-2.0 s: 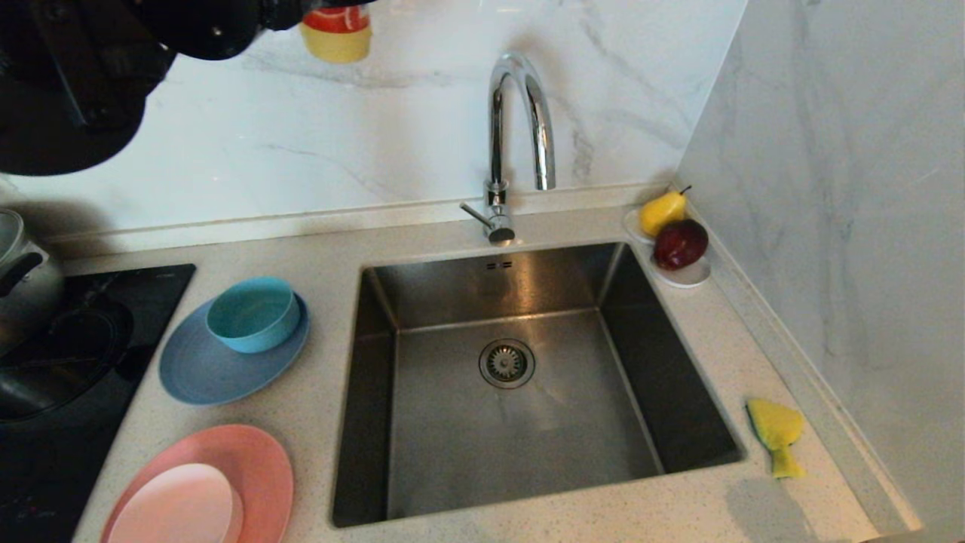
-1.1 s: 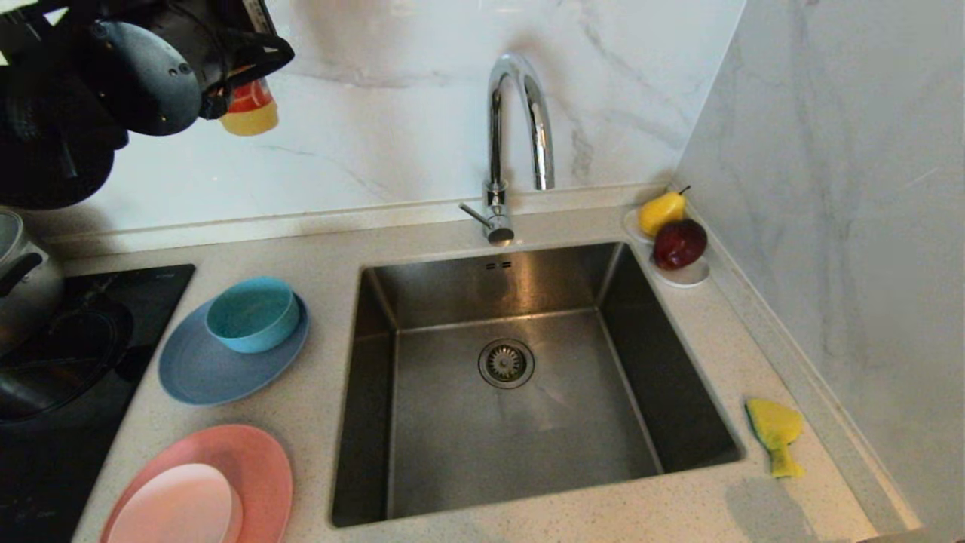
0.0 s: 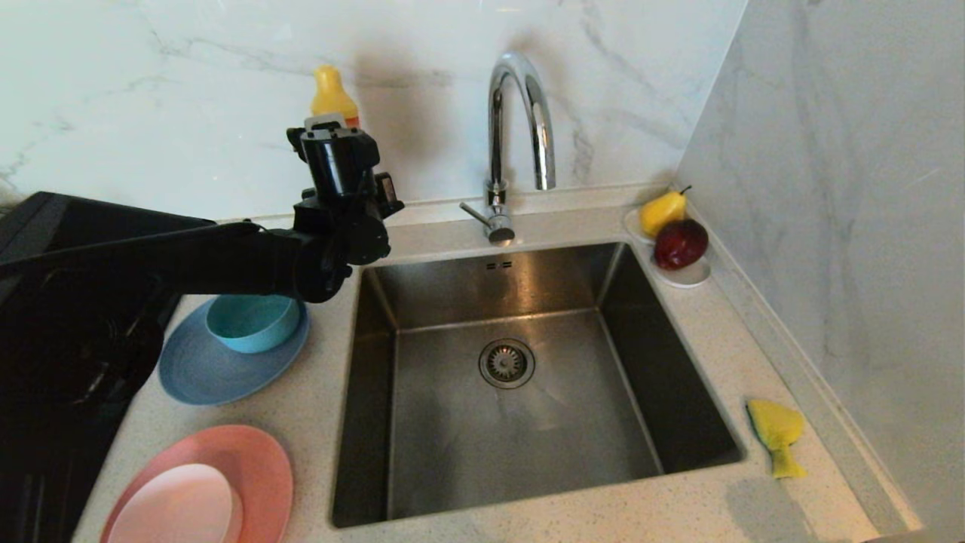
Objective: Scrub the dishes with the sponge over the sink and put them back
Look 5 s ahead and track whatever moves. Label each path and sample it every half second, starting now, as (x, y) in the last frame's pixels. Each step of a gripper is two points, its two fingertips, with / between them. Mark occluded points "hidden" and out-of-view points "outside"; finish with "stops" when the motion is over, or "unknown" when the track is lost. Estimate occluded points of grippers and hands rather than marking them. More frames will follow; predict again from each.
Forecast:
yellow dish soap bottle: (348, 155) (368, 177) (373, 189) (359, 188) (352, 193) (345, 196) (341, 198) stops
robot's left gripper: (331, 186)/(364, 179) (351, 198)/(380, 189) (358, 213)/(386, 205) (340, 207)/(368, 197) (334, 213)/(361, 203) (328, 213)/(355, 202) (325, 214)/(358, 202) (313, 209)/(362, 190) (297, 188)/(354, 165) (278, 162)/(342, 137) (253, 129)/(324, 102)

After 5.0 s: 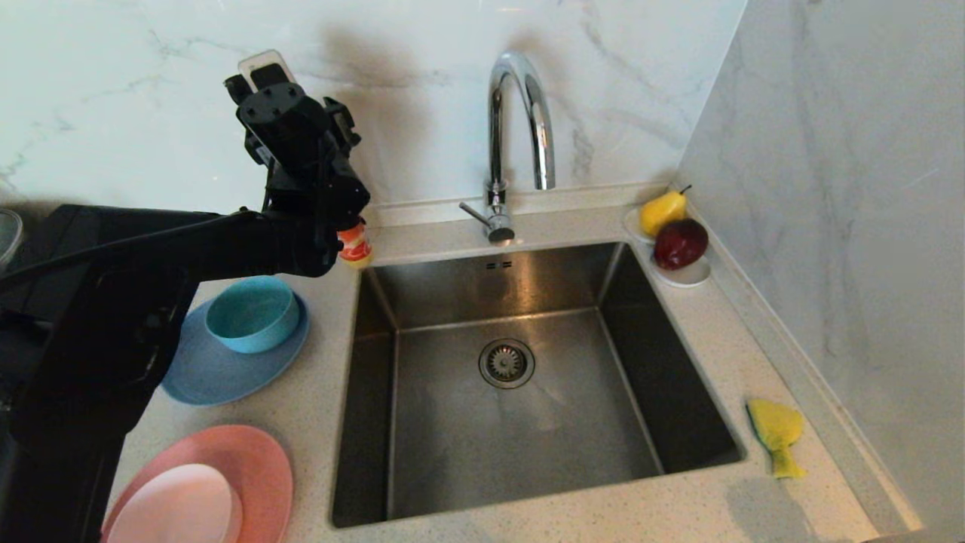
robot's left gripper: (253, 129)/(324, 102) (242, 114)/(316, 87) (212, 81)/(292, 50) (139, 5)/outside outside outside outside (290, 94)/(291, 93) (411, 144)/(412, 143) (458, 189)/(459, 188) (454, 189)/(455, 189)

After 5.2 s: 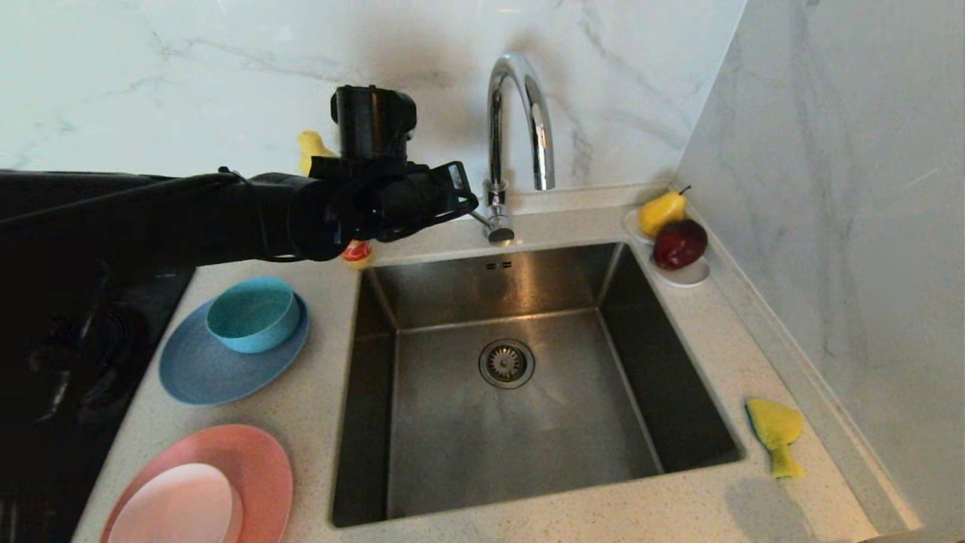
robot's left gripper: (453, 190)/(454, 190) (454, 197)/(455, 197) (457, 204)/(458, 204) (458, 210)/(458, 210) (457, 214)/(458, 214) (450, 183)/(451, 182) (455, 195)/(456, 194) (458, 200)/(459, 200) (464, 203)/(465, 203) (474, 214)/(475, 213) (444, 155)/(445, 155)

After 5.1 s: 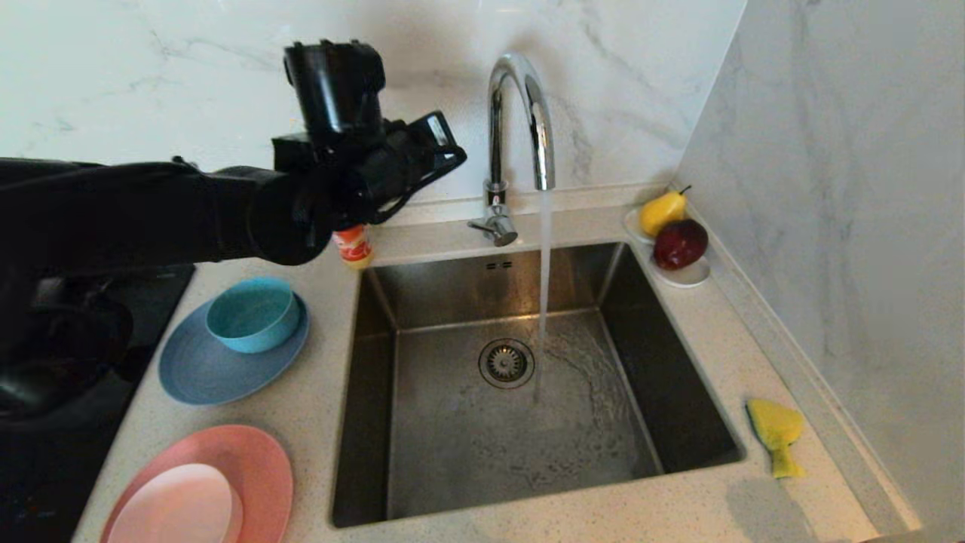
robot's left gripper: (433, 141)/(434, 141) (291, 44)/(292, 43) (2, 180)/(4, 180) outside outside outside outside stops

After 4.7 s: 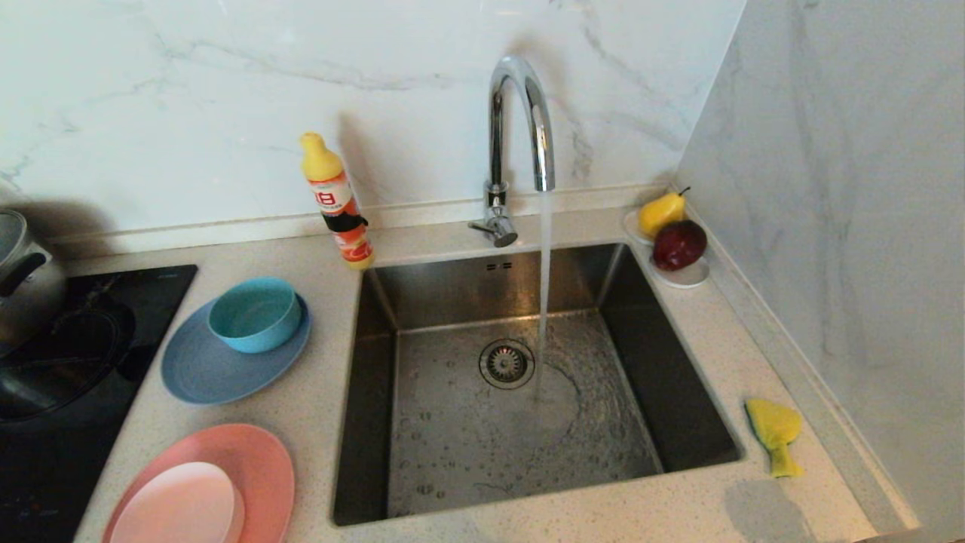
robot's right gripper: outside outside outside outside (914, 414)/(915, 413) (842, 427)/(843, 427) (806, 451)/(843, 445) (772, 474)/(839, 467) (747, 468)/(822, 471) (743, 466)/(820, 472) (736, 448)/(809, 453)

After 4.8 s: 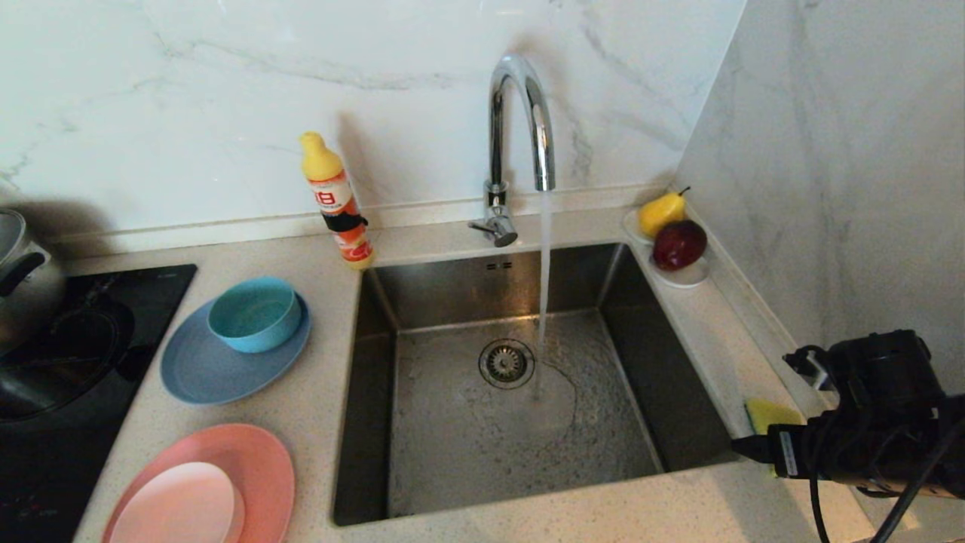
yellow-green sponge: (777, 434) (778, 438) (779, 441) (781, 439) (787, 420) (787, 401) (778, 394) (785, 387) (776, 384) (757, 383) (747, 387)
robot's left gripper: outside outside outside outside outside outside outside outside outside (58, 321)/(60, 321) (114, 364)/(166, 342)
robot's right gripper: (736, 450)/(812, 456) (751, 453)/(798, 457) (775, 455)/(776, 455) (785, 446)/(787, 446) (783, 425)/(785, 424) (781, 399)/(783, 398) (775, 401)/(776, 401) (786, 394)/(787, 393) (778, 393)/(780, 392) (756, 387)/(758, 387) (747, 394)/(749, 394)

